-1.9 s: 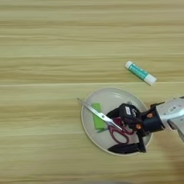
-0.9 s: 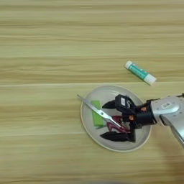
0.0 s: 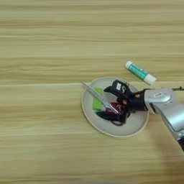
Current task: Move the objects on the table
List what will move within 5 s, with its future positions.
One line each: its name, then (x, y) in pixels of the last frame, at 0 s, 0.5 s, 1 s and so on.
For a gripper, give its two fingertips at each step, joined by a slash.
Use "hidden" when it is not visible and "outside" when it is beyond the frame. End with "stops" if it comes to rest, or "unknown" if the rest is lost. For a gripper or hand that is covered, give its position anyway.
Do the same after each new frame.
red-handled scissors: (109, 107) (109, 101) (111, 97) (113, 95) (110, 96) (106, 97) (107, 100) (109, 101) (110, 101) (112, 101) (118, 87)
round grey plate: (115, 107) (115, 102) (116, 99) (116, 98) (114, 98) (111, 98) (112, 100) (117, 101) (118, 102) stops
green eraser: (98, 99) (99, 94) (102, 88) (103, 87) (97, 92) (93, 97) (94, 97) (97, 93) (98, 92) stops
gold-handled screwdriver: (119, 110) (119, 105) (119, 101) (119, 98) (117, 97) (114, 97) (116, 99) (119, 101) stops
black robot gripper: (103, 91)/(96, 113) (105, 85)/(95, 107) (108, 79)/(97, 99) (109, 78)/(97, 98) (106, 85)/(97, 107) (104, 90)/(97, 113) (103, 93)/(97, 113) (103, 93)/(96, 110) (103, 93)/(97, 106) (103, 93)/(99, 102) (108, 78)/(104, 84)

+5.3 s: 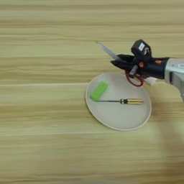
red-handled scissors: (124, 65) (159, 52) (169, 61) (179, 71) (180, 79) (179, 88) (178, 89) (176, 93) stops
black robot gripper: (116, 55)/(110, 62) (150, 42)/(143, 47) (163, 53)/(156, 58) (176, 65)/(169, 68) (178, 74)/(170, 77) (176, 82)/(168, 85) (175, 82)/(168, 86) (172, 81)/(162, 86) (174, 72)/(158, 80) (171, 58)/(151, 71) (162, 48)/(144, 64)

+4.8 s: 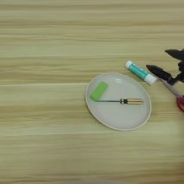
gold-handled screwdriver: (120, 101) (120, 101) (120, 101) (120, 101) (120, 101) (120, 101) (120, 100) (120, 99) (121, 101) (121, 103) (122, 105)
black robot gripper: (165, 51)/(146, 66) (159, 45)/(141, 62) (145, 56)/(133, 78) (133, 70)/(126, 96) (128, 83)/(125, 110) (126, 89)/(124, 115) (125, 92)/(123, 112) (123, 94)/(122, 108) (124, 97)/(123, 108) (124, 100)/(123, 108) (124, 103)/(124, 108)

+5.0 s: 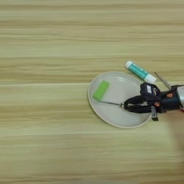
gold-handled screwdriver: (122, 105) (126, 88) (136, 85) (148, 85) (160, 84) (160, 88) (161, 92) (161, 95) stops
black robot gripper: (124, 103)/(124, 108) (128, 87)/(128, 92) (138, 84)/(138, 88) (150, 84)/(149, 88) (162, 84)/(161, 88) (161, 86)/(159, 91) (161, 88)/(157, 95) (161, 86)/(156, 96) (163, 72)/(155, 87) (158, 65)/(148, 84) (147, 62)/(137, 84)

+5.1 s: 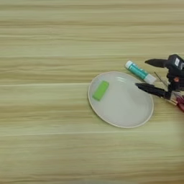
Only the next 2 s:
black robot gripper: (145, 62)/(135, 84) (128, 76)/(117, 95) (121, 82)/(110, 101) (118, 87)/(107, 106) (116, 95)/(109, 118)

